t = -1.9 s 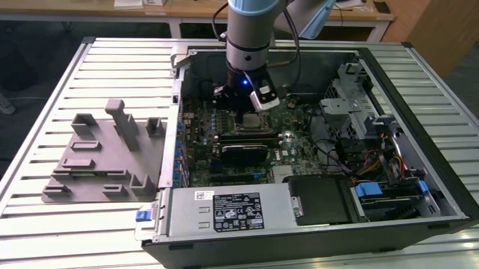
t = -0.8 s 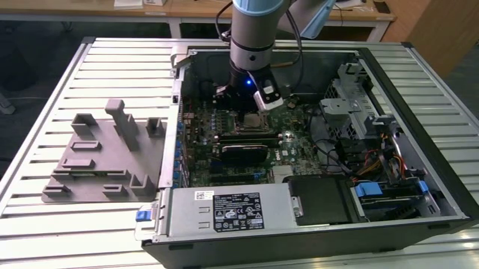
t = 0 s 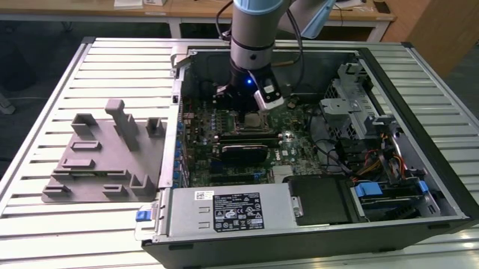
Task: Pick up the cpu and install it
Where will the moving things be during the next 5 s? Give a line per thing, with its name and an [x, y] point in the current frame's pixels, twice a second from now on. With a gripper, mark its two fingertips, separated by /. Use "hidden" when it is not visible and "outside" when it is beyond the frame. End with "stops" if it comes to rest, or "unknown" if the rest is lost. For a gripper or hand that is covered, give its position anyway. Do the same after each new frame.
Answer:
gripper: [242, 122]/[242, 122] [242, 120]/[242, 120] [242, 117]/[242, 117] [242, 117]/[242, 117] [243, 118]/[243, 118] [248, 118]/[248, 118] [251, 118]/[251, 118] stops

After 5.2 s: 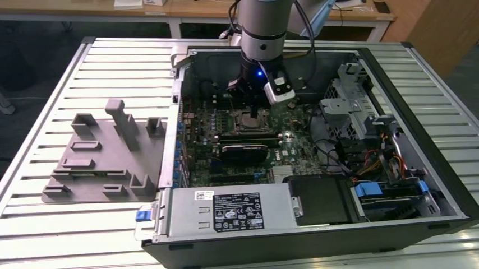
gripper: [253, 119]/[253, 119] [253, 119]/[253, 119] [251, 119]/[251, 119] [247, 119]/[247, 119] [243, 119]/[243, 119] [240, 119]/[240, 119] [237, 119]/[237, 119] [234, 119]/[234, 119] [231, 119]/[230, 119] stops

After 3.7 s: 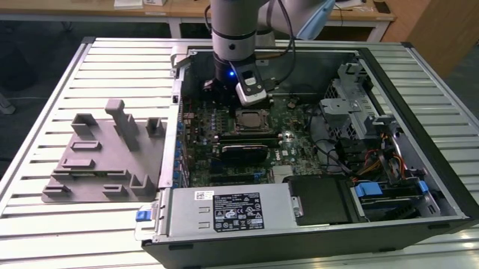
gripper: [233, 119]/[232, 119] [230, 119]/[229, 119] [230, 118]/[229, 118] [230, 115]/[230, 115] [230, 113]/[230, 113] [228, 111]/[227, 111] [225, 108]/[225, 108] [224, 104]/[223, 104] [223, 101]/[222, 101] stops

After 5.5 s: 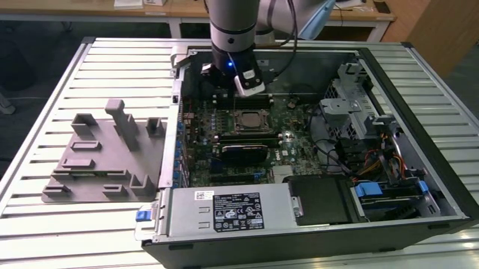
metal CPU socket lever: [234, 102] [242, 104] [246, 105] stops
gripper: [230, 100]/[230, 100] [236, 100]/[236, 100] [243, 100]/[243, 100] [249, 100]/[249, 100] [251, 100]/[251, 100] [252, 101]/[251, 101] [252, 102]/[251, 102] [252, 103]/[252, 103] stops

